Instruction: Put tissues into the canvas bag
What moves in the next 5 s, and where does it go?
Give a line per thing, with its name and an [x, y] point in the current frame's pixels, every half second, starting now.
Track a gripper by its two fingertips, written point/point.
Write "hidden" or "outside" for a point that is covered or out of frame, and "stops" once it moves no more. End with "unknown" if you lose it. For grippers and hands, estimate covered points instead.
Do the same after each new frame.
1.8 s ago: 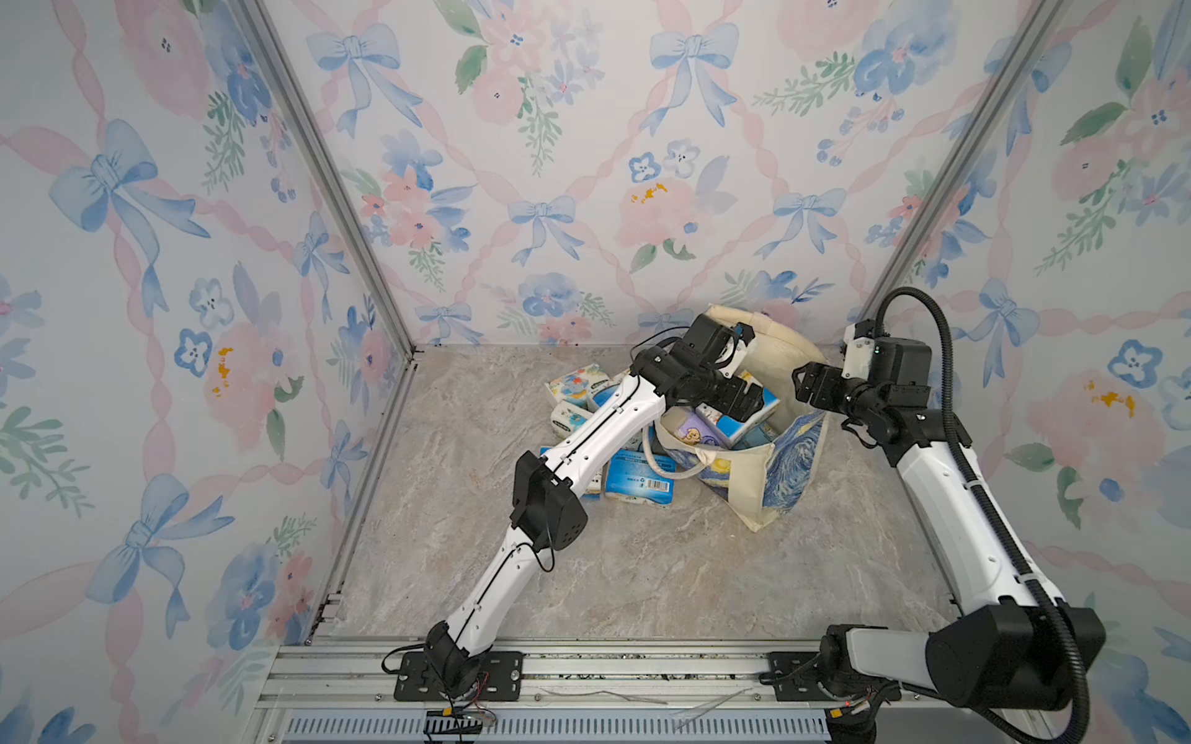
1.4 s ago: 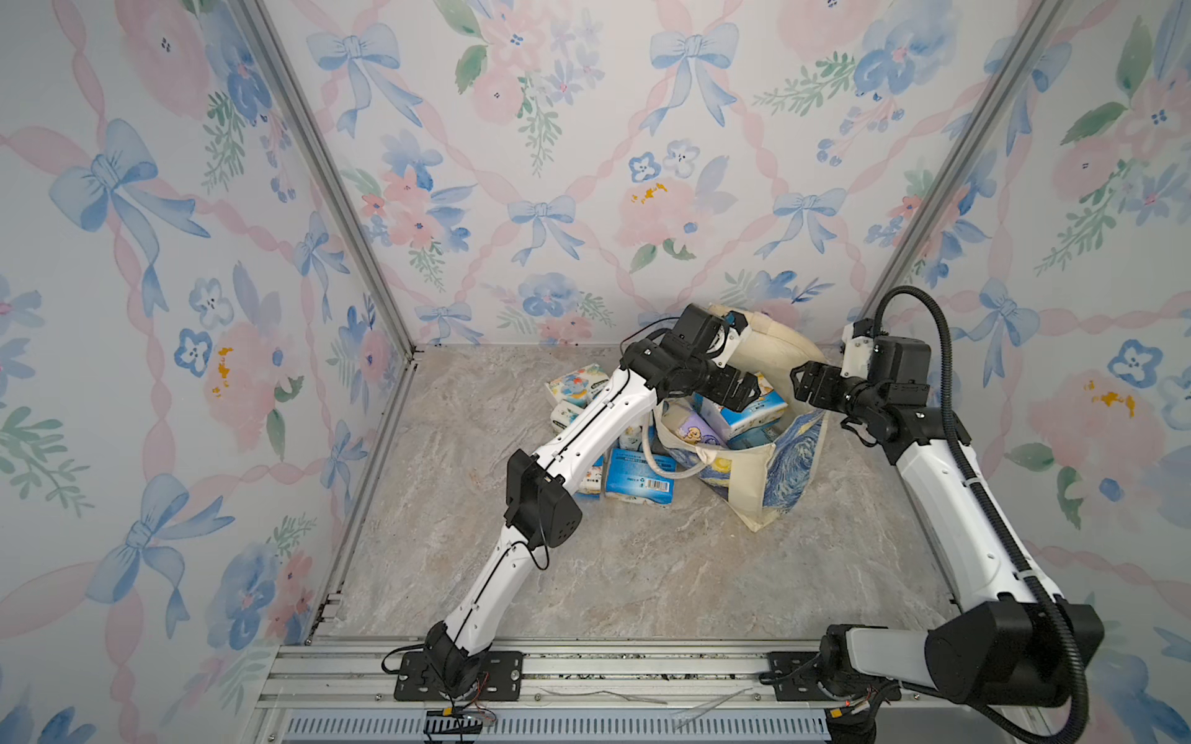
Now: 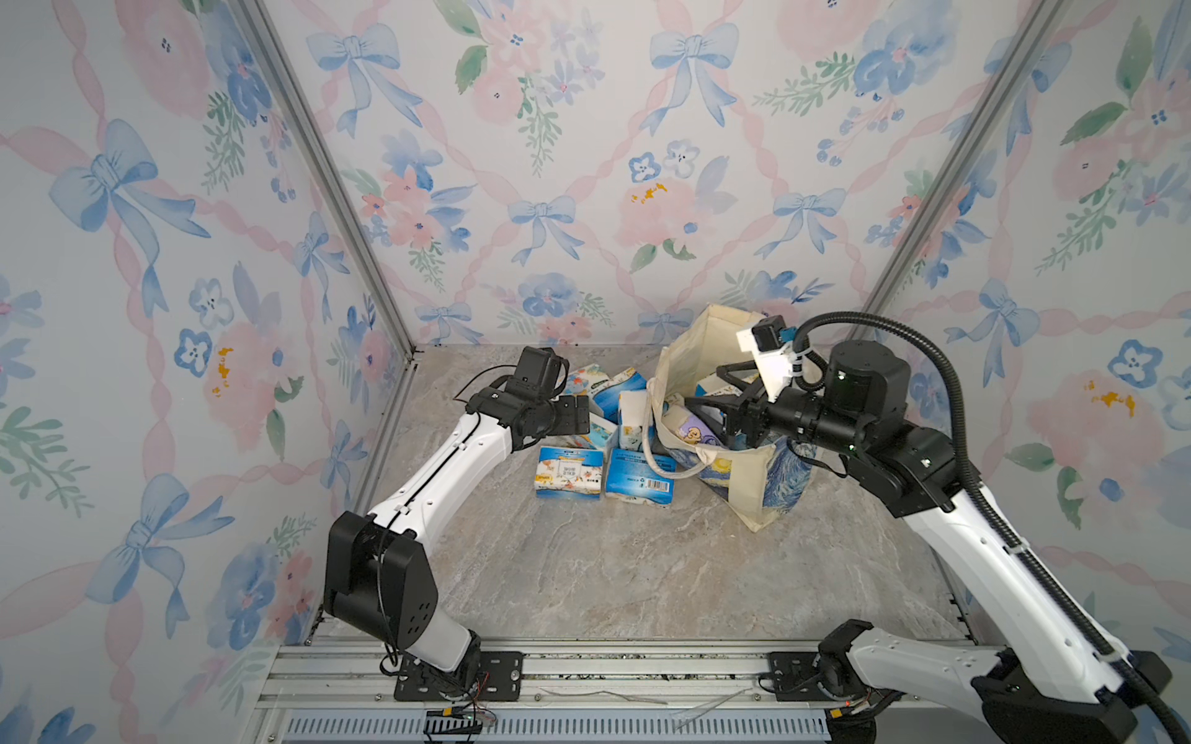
cream canvas bag: [744, 413] [744, 413] [744, 413] [744, 413] [743, 412] [731, 398] [707, 372] stops
blue and white tissue pack: [616, 394] [616, 394] [616, 394] [616, 394] [616, 394] [612, 392] [599, 391] stops
blue and orange tissue pack: [742, 405] hidden hidden [742, 405] [742, 404] [735, 391] [709, 365] stops
robot's left gripper: [541, 419]/[586, 416] [554, 406]/[587, 403] [642, 347]/[661, 348] [675, 338]/[689, 341] [681, 333]/[681, 333] [667, 330]/[668, 331] [647, 333]/[648, 334] [630, 334]/[631, 334] [617, 333]/[637, 334] [587, 323]/[612, 324] [540, 378]/[567, 378]
robot's right gripper: [685, 403]/[715, 372] [617, 440]/[643, 416] [770, 378]/[814, 368] [816, 419]/[857, 426] [806, 466]/[833, 478] [787, 436]/[810, 448] [774, 378]/[794, 389] [781, 372]/[807, 382] [710, 395]/[742, 379] [599, 466]/[620, 442] [584, 432]/[610, 409]

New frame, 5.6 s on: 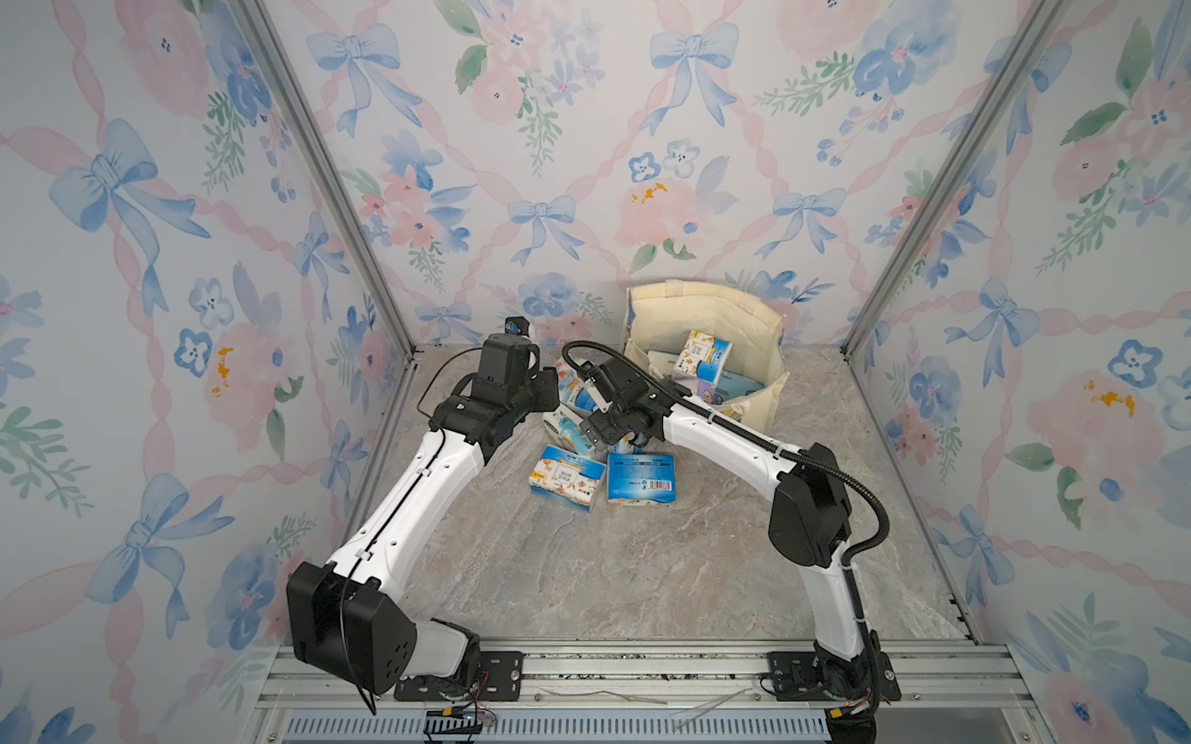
white, yellow and blue tissue pack: [622, 428] [622, 428] [621, 427] [607, 418] [618, 378] [651, 347] stops
robot's left gripper: [530, 379]/[557, 378] [531, 380]/[557, 379] [531, 380]/[557, 379] [531, 381]/[557, 379] [535, 385]/[561, 384] [540, 389]/[565, 388] [538, 389]/[564, 388] [529, 397]/[554, 394] [519, 412]/[545, 408] [502, 405]/[531, 400] [500, 405]/[530, 400]
robot's right gripper: [593, 426]/[626, 398] [593, 424]/[627, 397] [602, 423]/[623, 406] [599, 404]/[619, 388] [664, 319]/[686, 309] [665, 319]/[688, 313] [660, 318]/[696, 313] [696, 314]/[732, 300] [594, 446]/[612, 404] [554, 475]/[580, 440] [561, 459]/[591, 426]

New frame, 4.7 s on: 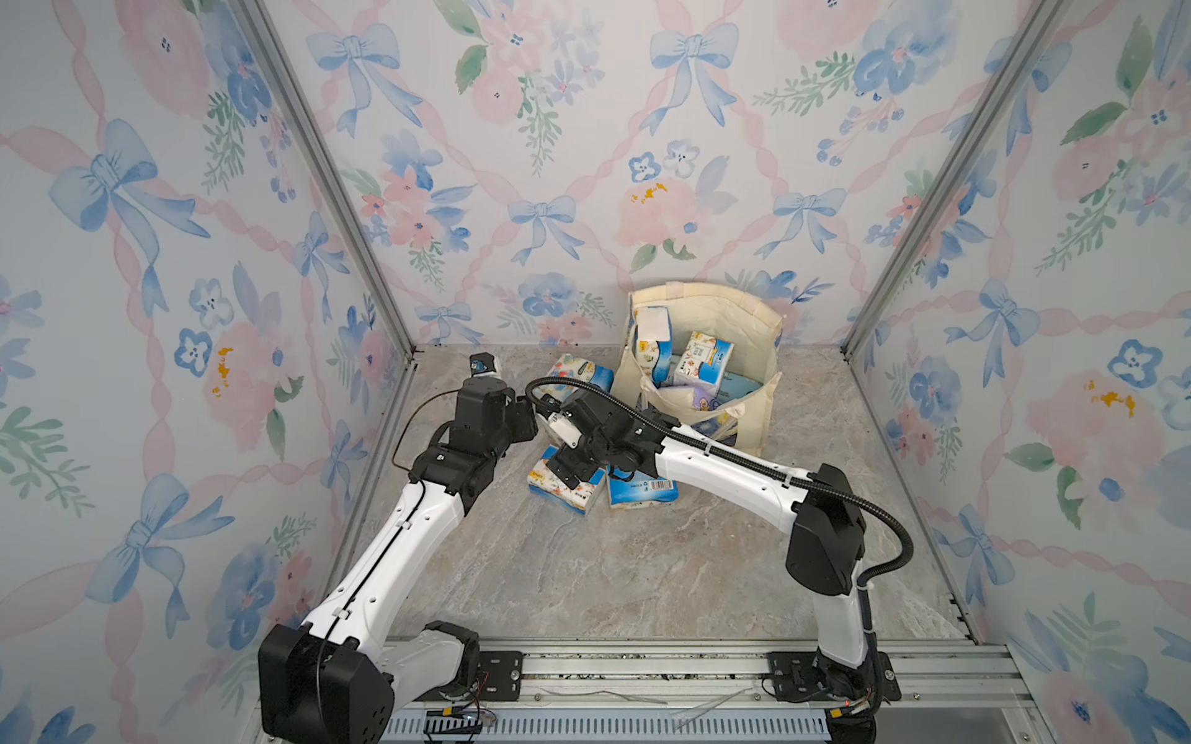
white and teal tissue pack: [573, 433] [569, 428] [569, 428] [569, 427] [595, 396] [669, 330] [694, 316] [684, 334] [678, 348] stops
robot's right gripper: [552, 463]/[580, 428] [565, 448]/[595, 418] [568, 441]/[597, 415] [573, 446]/[591, 429] [572, 411]/[588, 397] [696, 311]/[719, 302] [693, 347]/[714, 340] [673, 339]/[694, 334] [666, 351]/[687, 348] [674, 345]/[704, 342] [693, 321]/[726, 316]

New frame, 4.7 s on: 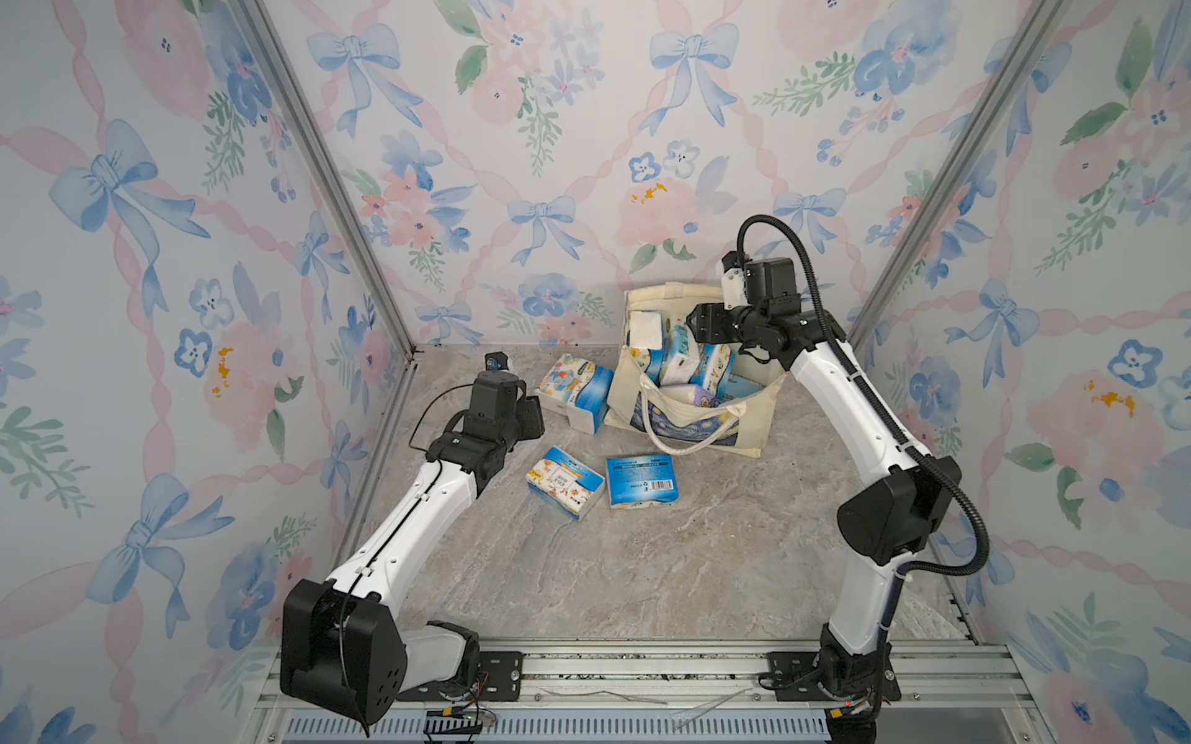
blue and white tissue pack: [592, 394] [592, 394] [592, 394] [592, 394] [592, 396] [591, 410] [597, 425] [606, 433] stops
pastel multicoloured tissue pack: [566, 381] [566, 381] [566, 383] [566, 386] [564, 390] [555, 412] [548, 435] [547, 447] stops
robot's left gripper: [508, 409]/[537, 405] [515, 411]/[544, 407] [544, 371]/[563, 367] [558, 351]/[574, 348] [562, 351]/[577, 347] [559, 371]/[569, 370] [554, 402]/[559, 401] [551, 419]/[557, 419] [537, 401]/[546, 400] [534, 401]/[553, 399] [522, 399]/[545, 399]
robot's right gripper: [689, 317]/[721, 314] [696, 340]/[728, 333] [714, 353]/[749, 339] [712, 370]/[746, 356] [713, 376]/[747, 364] [724, 380]/[759, 368] [729, 381]/[763, 370] [712, 393]/[745, 380] [653, 446]/[680, 419] [613, 475]/[642, 448] [594, 453]/[628, 427]

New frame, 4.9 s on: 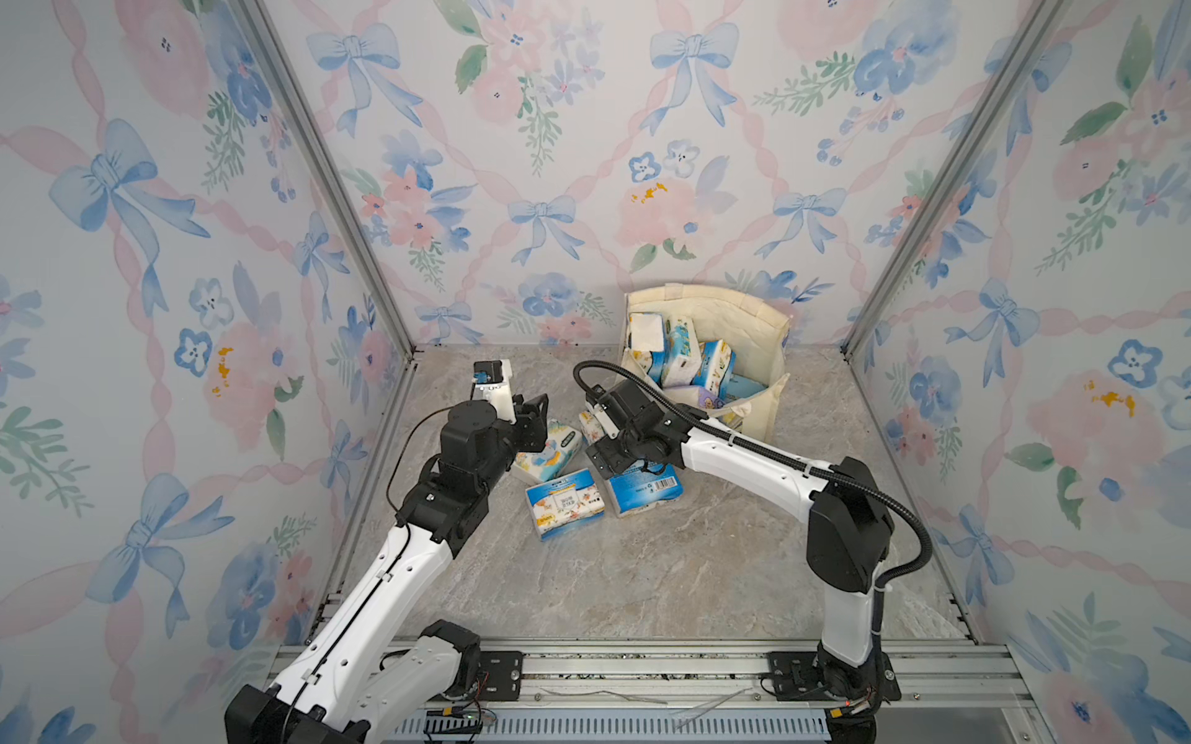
blue and white tissue pack: [605, 435] [605, 435] [604, 434] [613, 411] [651, 326] [673, 314] [691, 320] [709, 326] [711, 331] stops
robot's left gripper: [524, 398]/[547, 398] [518, 398]/[542, 398] [517, 398]/[541, 398] [514, 401]/[539, 400] [512, 408]/[536, 407] [509, 407]/[533, 405] [506, 412]/[530, 410] [504, 414]/[529, 413] [503, 414]/[527, 413] [499, 420]/[524, 418] [499, 423]/[529, 421]
robot's right gripper: [593, 455]/[627, 429] [598, 448]/[633, 425] [596, 450]/[627, 429] [598, 447]/[617, 434] [620, 366]/[644, 350] [703, 343]/[730, 335] [712, 334]/[739, 326] [700, 335]/[725, 331] [705, 342]/[731, 338] [695, 354]/[733, 347] [722, 322]/[768, 318]

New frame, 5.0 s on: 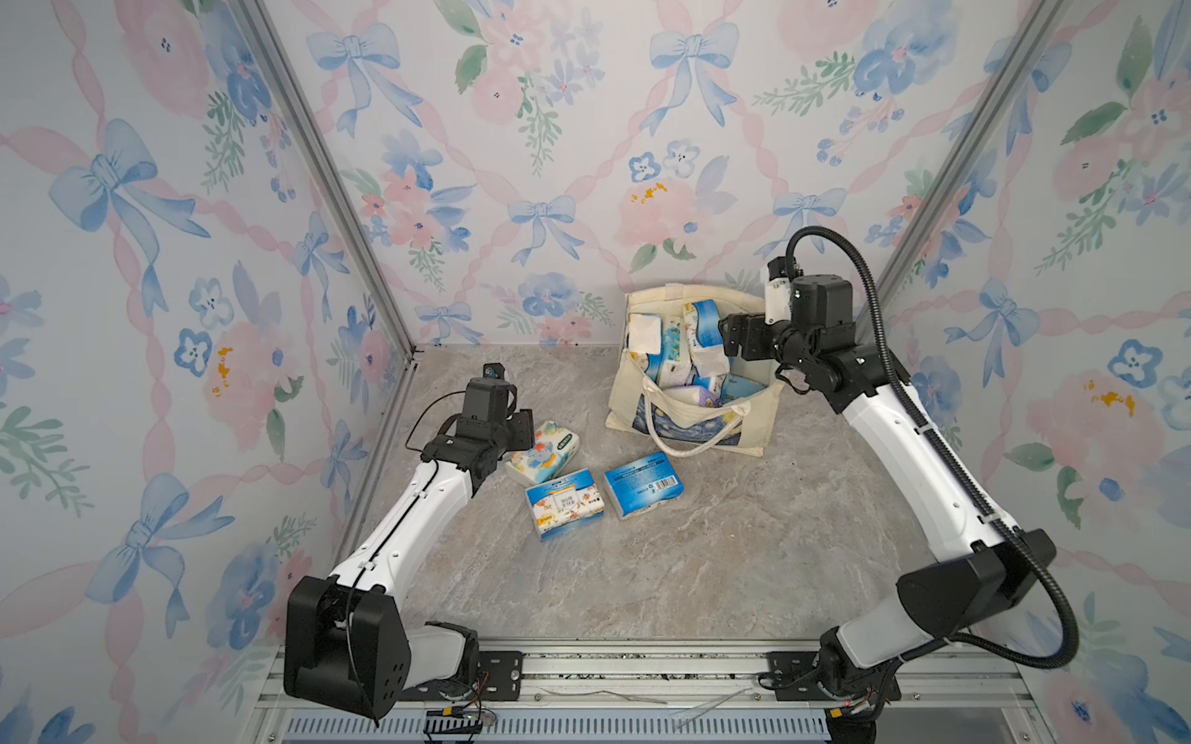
robot's left gripper: [499, 423]/[529, 421] [524, 444]/[553, 448] [522, 449]/[564, 463] [522, 448]/[561, 464] [521, 451]/[557, 463] [525, 451]/[557, 452] [541, 448]/[565, 443] [544, 447]/[565, 439] [537, 445]/[559, 435] [530, 440]/[553, 431] [505, 403]/[538, 398]
robot's right gripper: [722, 322]/[768, 318] [708, 382]/[749, 369] [701, 391]/[740, 377] [701, 392]/[740, 378] [702, 392]/[742, 378] [699, 393]/[738, 379] [667, 410]/[702, 393] [594, 454]/[623, 433] [565, 469]/[600, 457] [550, 458]/[586, 450] [529, 457]/[569, 447]

